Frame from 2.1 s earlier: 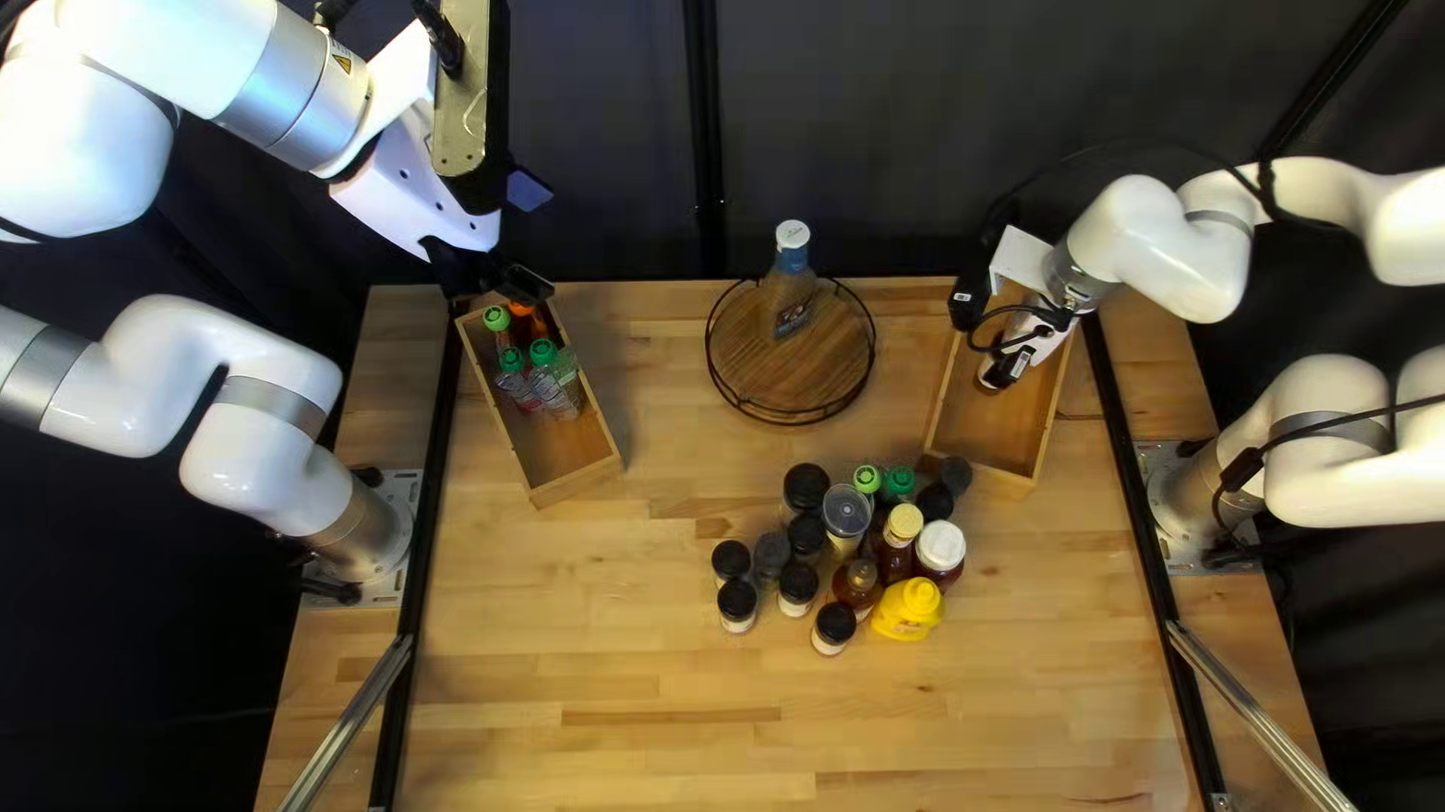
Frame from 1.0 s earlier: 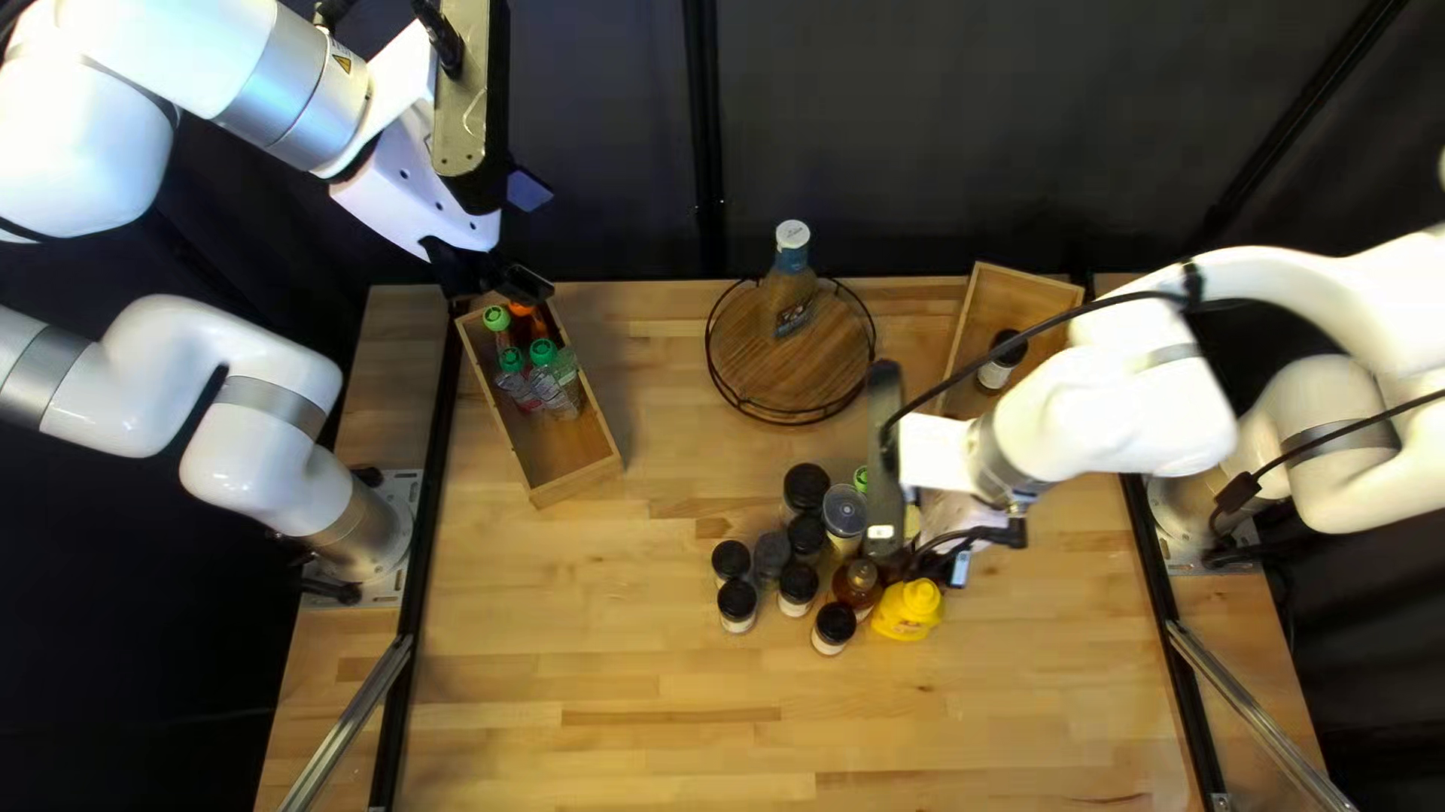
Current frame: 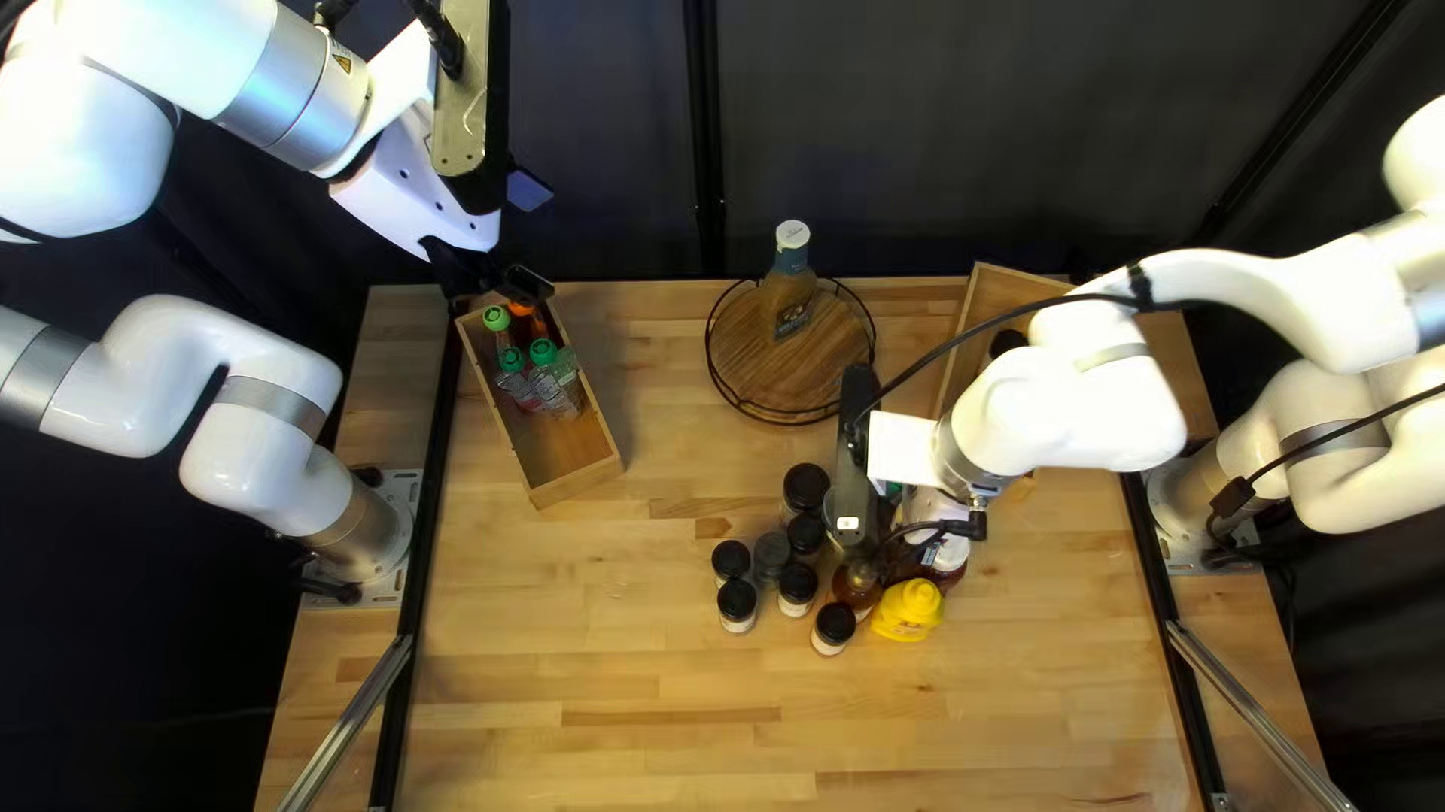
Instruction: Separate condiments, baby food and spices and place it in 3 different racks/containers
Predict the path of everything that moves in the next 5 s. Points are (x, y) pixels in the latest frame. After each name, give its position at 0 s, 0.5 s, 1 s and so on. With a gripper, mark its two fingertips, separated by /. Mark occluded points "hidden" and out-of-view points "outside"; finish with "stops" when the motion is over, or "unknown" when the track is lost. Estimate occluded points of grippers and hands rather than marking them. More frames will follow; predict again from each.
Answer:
brown sauce bottle with cream cap: (896, 548) (907, 480) (907, 357) (884, 283) (861, 295) (855, 306) stops
right gripper: (901, 541)/(901, 512) (920, 469)/(920, 439) (923, 336)/(925, 307) (892, 249)/(896, 225) (865, 262)/(869, 239) (856, 277)/(863, 248) (853, 291)/(863, 243) (867, 328)/(875, 261) (954, 360)/(949, 279) (1103, 341)/(1081, 245) (1109, 341)/(1086, 244)

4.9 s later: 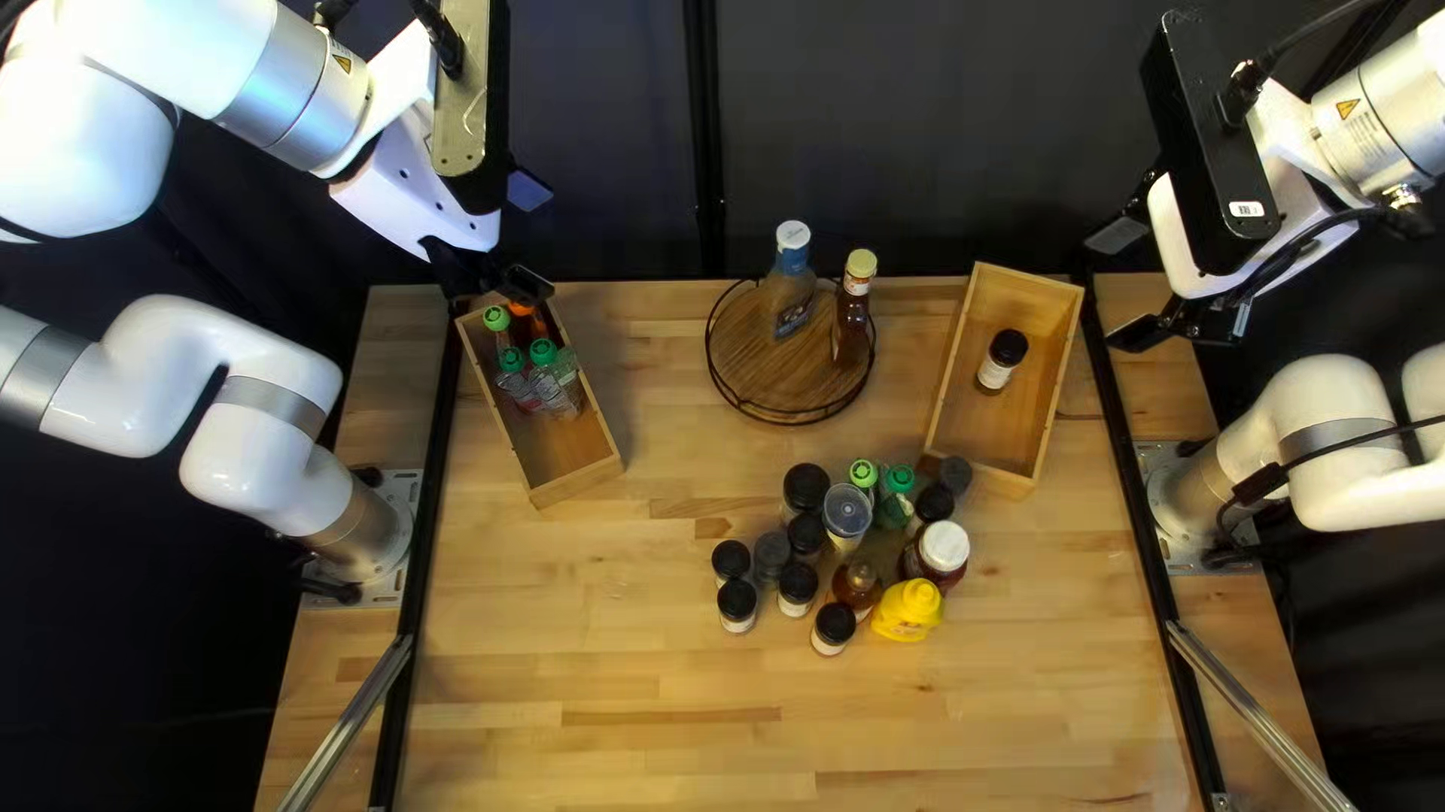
green drink bottle with green cap: (892, 507) (892, 507) (892, 507) (892, 507) (892, 507) (892, 506) (892, 504) (893, 447) (819, 377) (646, 379) (581, 414)
left gripper: (549, 293)/(551, 196) (620, 306)/(618, 209) (765, 395)/(763, 307) (824, 453)/(826, 377) (883, 512)/(890, 447) (888, 505)/(893, 456) (894, 499)/(897, 465) (899, 436)/(901, 409) (825, 359)/(824, 332) (646, 365)/(640, 340) (579, 411)/(570, 388)

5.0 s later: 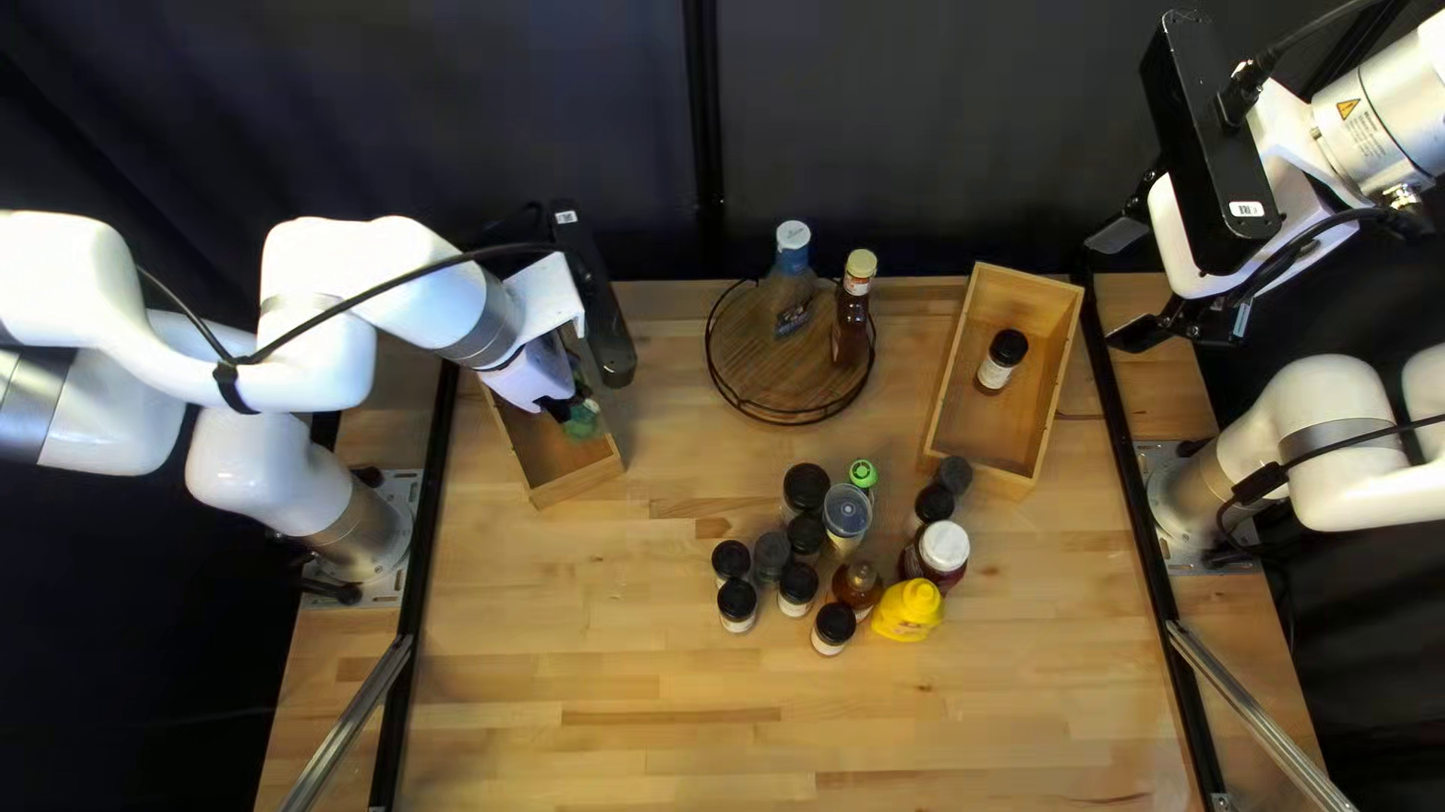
green drink bottle with green cap: (576, 417) (568, 418) (555, 434) (542, 450) stops
blue drink bottle with lime cap: (858, 496) (858, 496) (858, 496) (858, 496) (858, 496) (858, 496) (858, 496) (835, 459) (796, 396) (711, 390) (617, 396)
left gripper: (574, 415)/(564, 392) (570, 420)/(561, 394) (647, 428)/(644, 388) (724, 437)/(727, 381) (778, 451)/(778, 398) (818, 468)/(811, 428) (858, 485)/(845, 457) (850, 450)/(834, 428) (810, 381)/(794, 361) (724, 379)/(708, 359) (629, 389)/(613, 370)

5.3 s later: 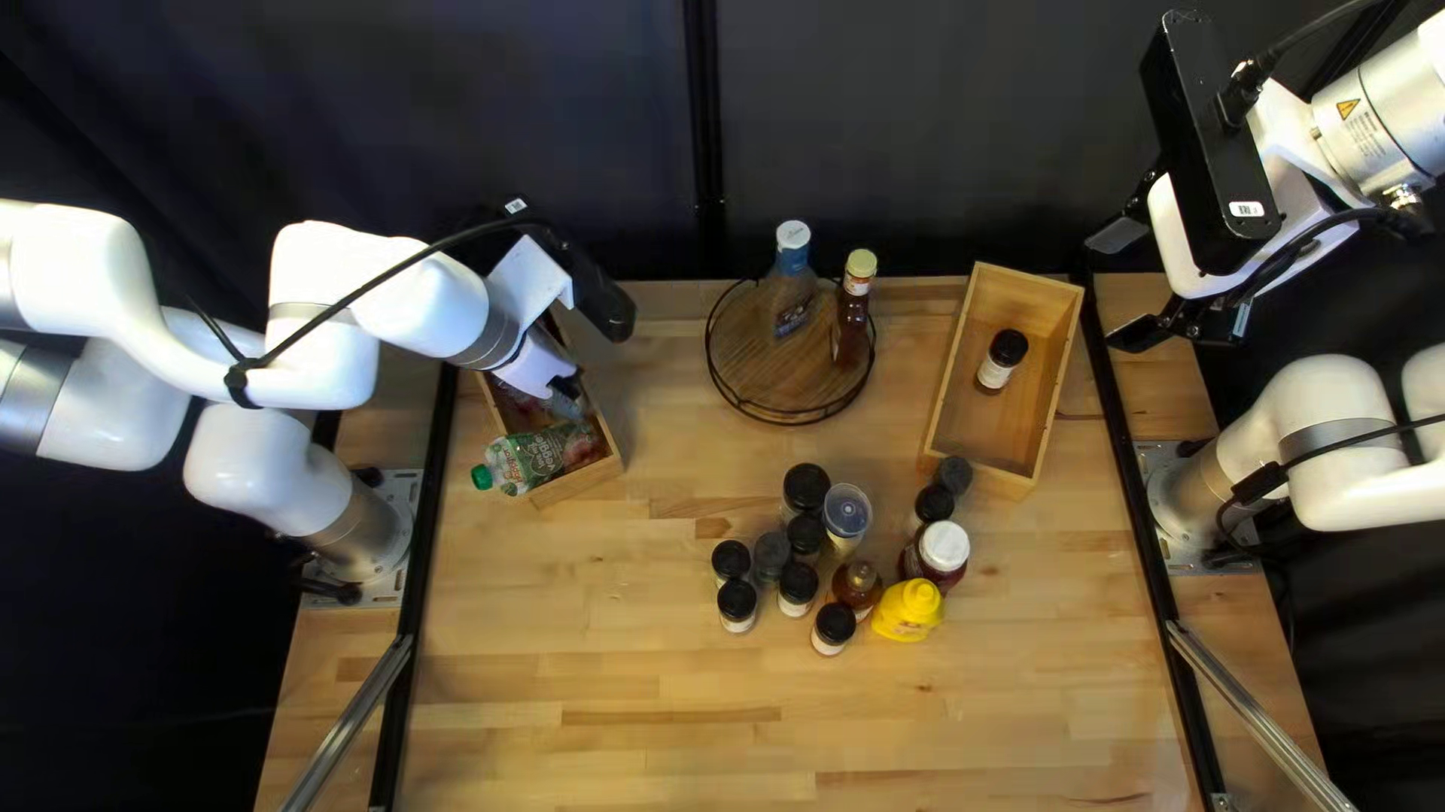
blue drink bottle with lime cap: (564, 399) (560, 398) (560, 413) (565, 431) stops
left gripper: (576, 395)/(560, 377) (569, 393)/(553, 374) (583, 398)/(550, 359) (610, 401)/(576, 349) (649, 406)/(629, 344) (662, 370)/(656, 294) (613, 304)/(610, 212) (592, 291)/(590, 194) stops
right gripper: (1109, 341)/(1086, 244) (1109, 341)/(1086, 244) (1109, 341)/(1086, 244) (1109, 341)/(1086, 244) (1109, 341)/(1086, 244) (1109, 341)/(1086, 244) (1109, 341)/(1086, 244) (1109, 341)/(1086, 244) (1104, 341)/(1081, 244) (1012, 360)/(993, 267) (990, 544)/(962, 468)

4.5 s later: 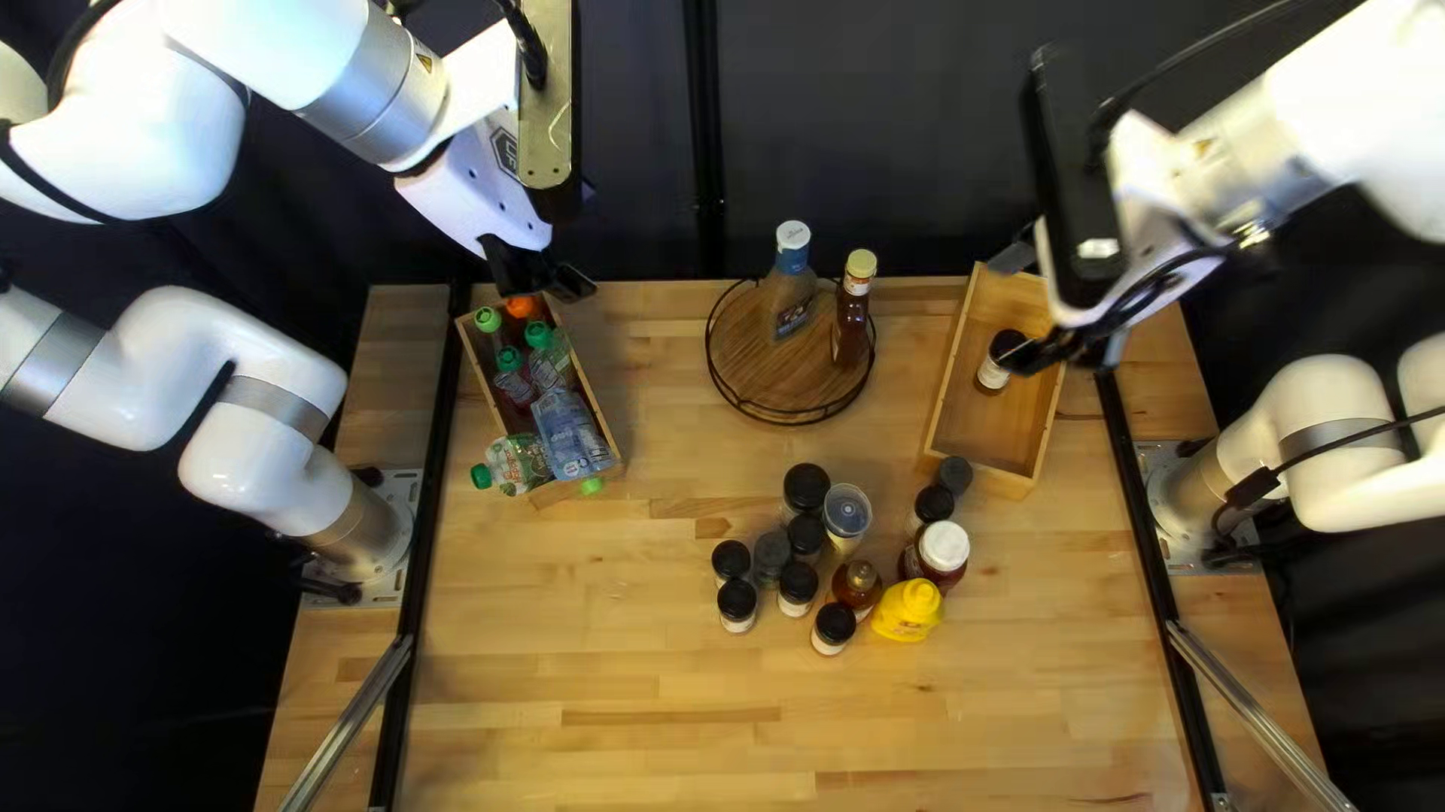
red sauce bottle with white cap: (935, 559) (935, 559) (935, 559) (935, 559) (935, 559) (958, 512) (887, 370) (794, 342) (770, 350) stops
right gripper: (1007, 361)/(989, 268) (990, 552)/(961, 477) (1000, 598)/(957, 539) (978, 581)/(943, 535) (955, 564)/(928, 530) (981, 515)/(954, 479) (908, 356)/(885, 320) (806, 328)/(785, 294) (779, 338)/(759, 307) stops

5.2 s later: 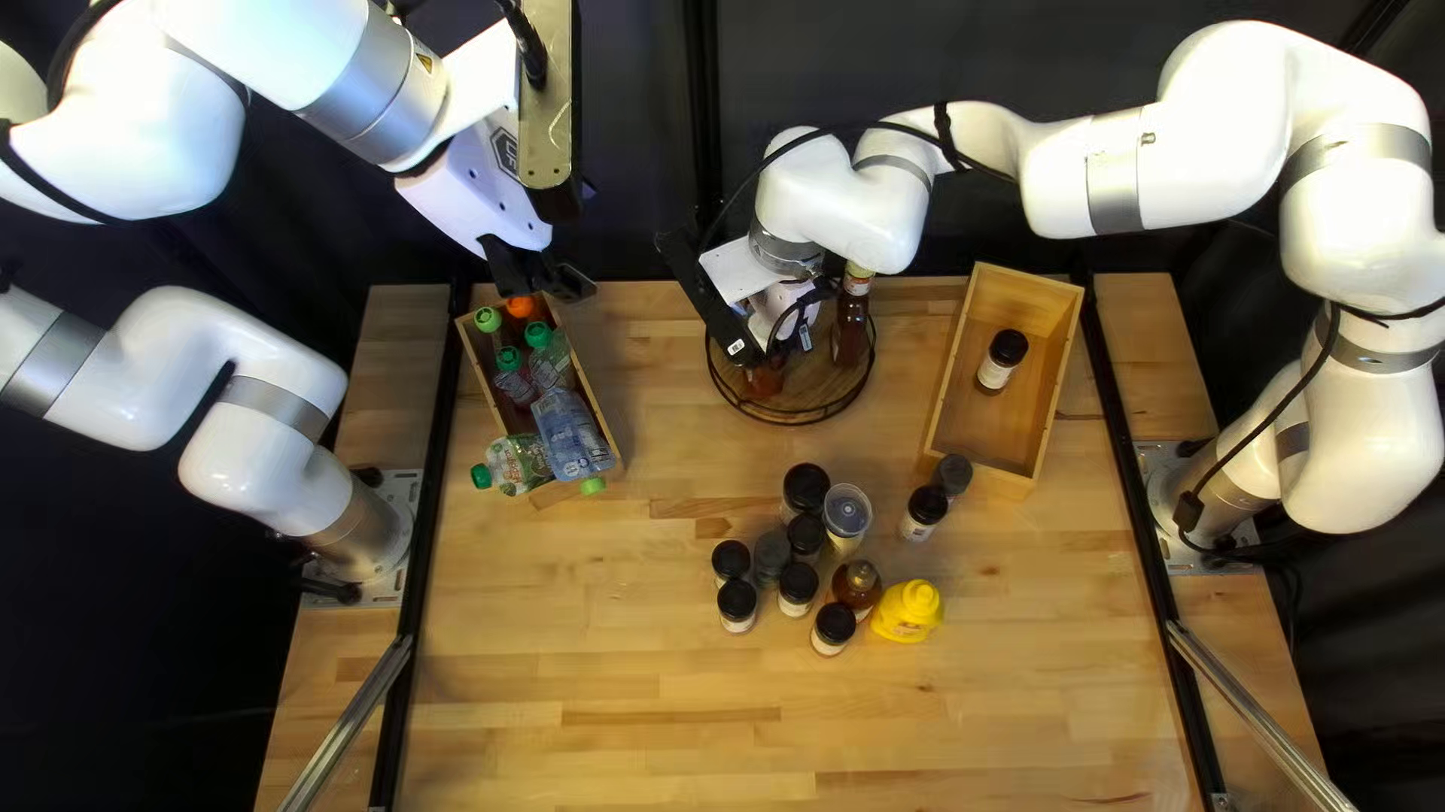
yellow mustard bottle: (908, 611) (908, 611) (908, 611) (908, 611) (908, 611) (909, 610) (917, 590) (935, 470) (870, 347) (846, 342) (822, 336)
right gripper: (777, 352)/(747, 304) (828, 404)/(800, 350) (880, 457)/(853, 395) (935, 578)/(917, 509) (933, 651)/(926, 580) (918, 637)/(914, 583) (930, 601)/(925, 569) (955, 473)/(953, 440) (885, 340)/(890, 311) (854, 335)/(861, 308) (824, 330)/(833, 305)

